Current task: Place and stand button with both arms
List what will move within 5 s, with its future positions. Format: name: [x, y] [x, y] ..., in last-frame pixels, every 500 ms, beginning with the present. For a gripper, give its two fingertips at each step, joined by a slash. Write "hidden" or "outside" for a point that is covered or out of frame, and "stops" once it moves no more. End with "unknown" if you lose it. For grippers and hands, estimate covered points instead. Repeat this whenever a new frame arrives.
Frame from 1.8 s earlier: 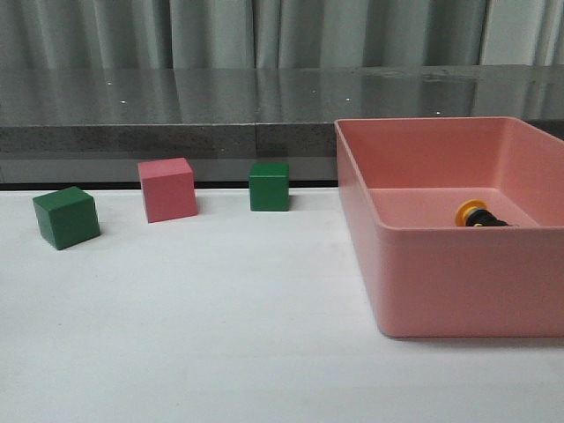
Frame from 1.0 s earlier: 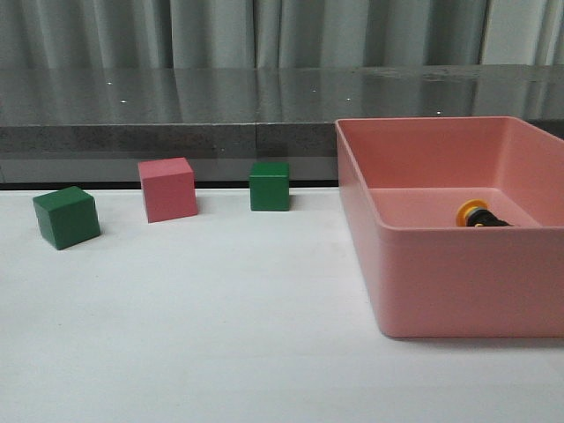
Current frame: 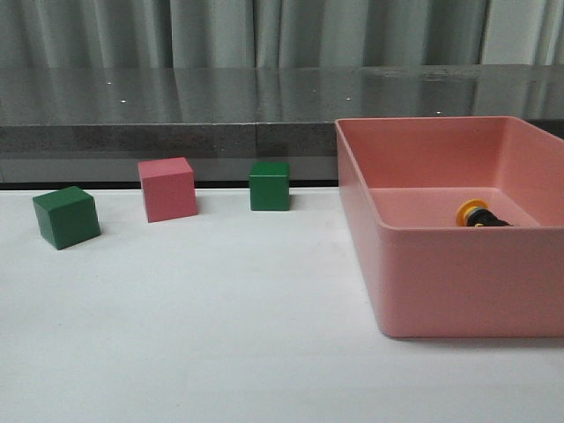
yellow-capped push button: [492, 225] [492, 225] [492, 225] [492, 225] [494, 226] [385, 106] [232, 196] [197, 250] [194, 268] stops
robot's right gripper: outside [471, 59]/[535, 57] [466, 155]/[524, 146] [464, 246]/[518, 235] [483, 257]/[515, 251] [403, 111]/[429, 103] [214, 223]/[223, 202] [204, 276]/[214, 243] [200, 218]/[218, 191] [332, 11]/[332, 11] outside

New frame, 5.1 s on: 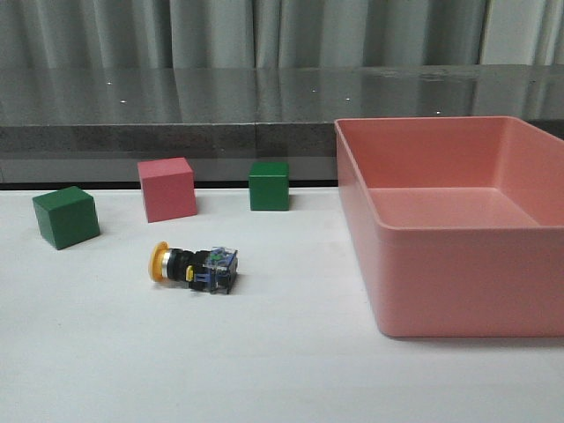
yellow-capped push button: [194, 268] [194, 268] [194, 268] [194, 268] [194, 268] [194, 268] [194, 268] [194, 268] [192, 257] [163, 221] [151, 215]
robot's left gripper: outside outside outside outside outside/[50, 129] [158, 163]/[154, 186] [188, 197]/[180, 223] [189, 250]/[179, 282] [179, 278]/[174, 292] [125, 197]/[113, 212] [135, 176]/[118, 196]

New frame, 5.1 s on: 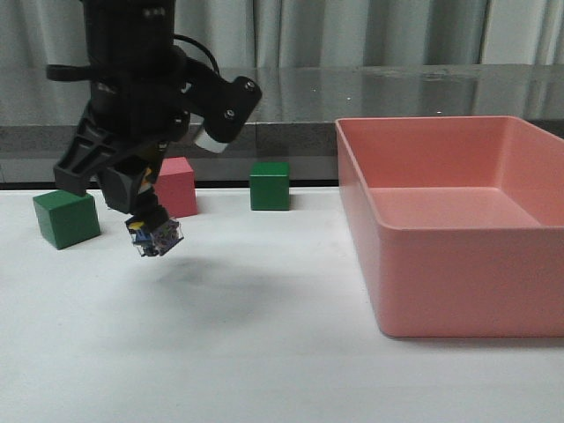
yellow-capped push button: [148, 213] [136, 250] [141, 255] [163, 256] [159, 256] stops
robot's left gripper: [140, 180]/[123, 200] [127, 215]/[110, 235] [134, 219]/[119, 240] [153, 197]/[139, 233] [104, 114]/[105, 148] outside outside outside outside outside outside

